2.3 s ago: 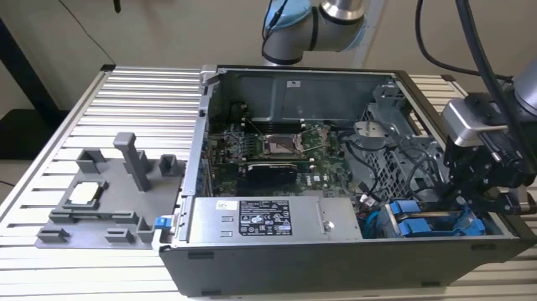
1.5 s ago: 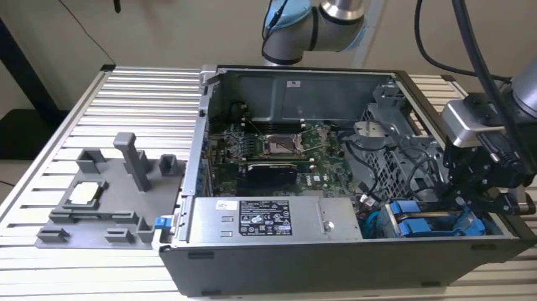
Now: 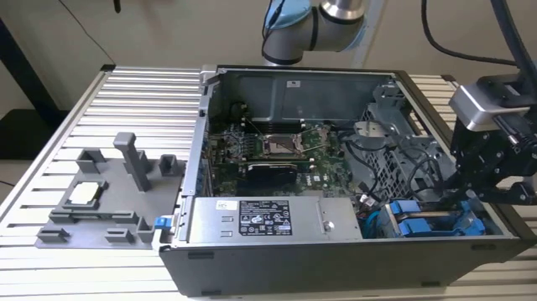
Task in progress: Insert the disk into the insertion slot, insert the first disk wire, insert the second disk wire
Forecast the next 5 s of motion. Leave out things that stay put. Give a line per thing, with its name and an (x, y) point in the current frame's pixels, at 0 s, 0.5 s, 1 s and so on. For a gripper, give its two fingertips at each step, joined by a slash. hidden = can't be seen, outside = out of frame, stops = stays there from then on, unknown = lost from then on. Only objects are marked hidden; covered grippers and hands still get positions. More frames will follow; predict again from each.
gripper: (453, 185)/(460, 196) (461, 175)/(469, 187) (470, 166)/(478, 177) (470, 165)/(478, 177) (462, 159)/(470, 170) (452, 153)/(459, 164) (441, 148)/(447, 158) (434, 144)/(440, 155) (430, 145)/(436, 155) (425, 143)/(432, 153) (420, 142)/(427, 152)

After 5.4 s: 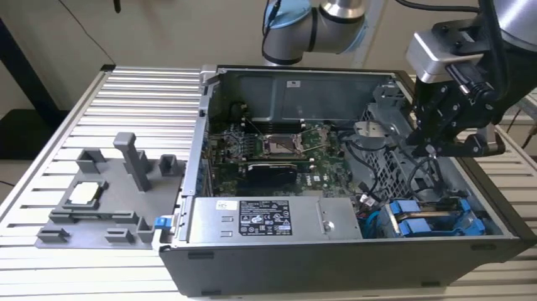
gripper: (415, 142)/(421, 152) (405, 142)/(410, 153) (398, 143)/(404, 153) (395, 141)/(400, 151) (391, 140)/(397, 150) (389, 140)/(395, 150) (388, 141)/(394, 151) (386, 141)/(392, 151) stops

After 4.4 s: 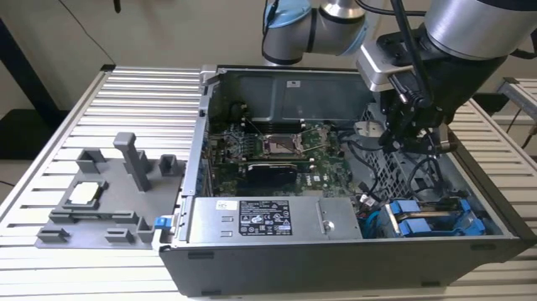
black disk cable: (362, 159) (362, 159) (362, 159) (362, 159) (362, 160) (365, 161) (368, 163) (372, 165) (376, 167) (380, 167) (385, 168)
gripper: (387, 142)/(391, 150) (388, 144)/(390, 148) (388, 144)/(390, 148) (388, 144)/(390, 148) (389, 149)/(391, 152) (392, 157)/(395, 160) (397, 166)/(400, 169) (401, 170)/(404, 173) (403, 174)/(406, 177) (405, 176)/(407, 179) (415, 177)/(418, 180)

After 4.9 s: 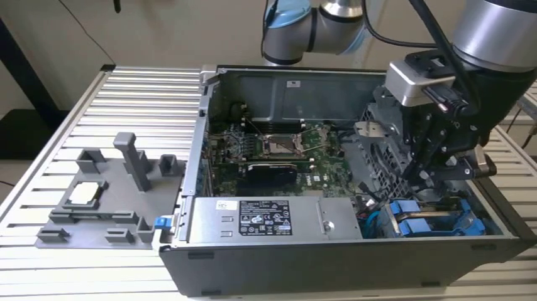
black disk cable: (383, 168) (389, 169) (394, 169) (397, 170) (398, 170) stops
gripper: (413, 177)/(416, 180) (423, 179)/(426, 182) (432, 182)/(434, 186) (433, 185)/(435, 188) (432, 184)/(435, 188) (433, 185)/(435, 189) (434, 188)/(436, 192) (436, 191)/(439, 194) stops

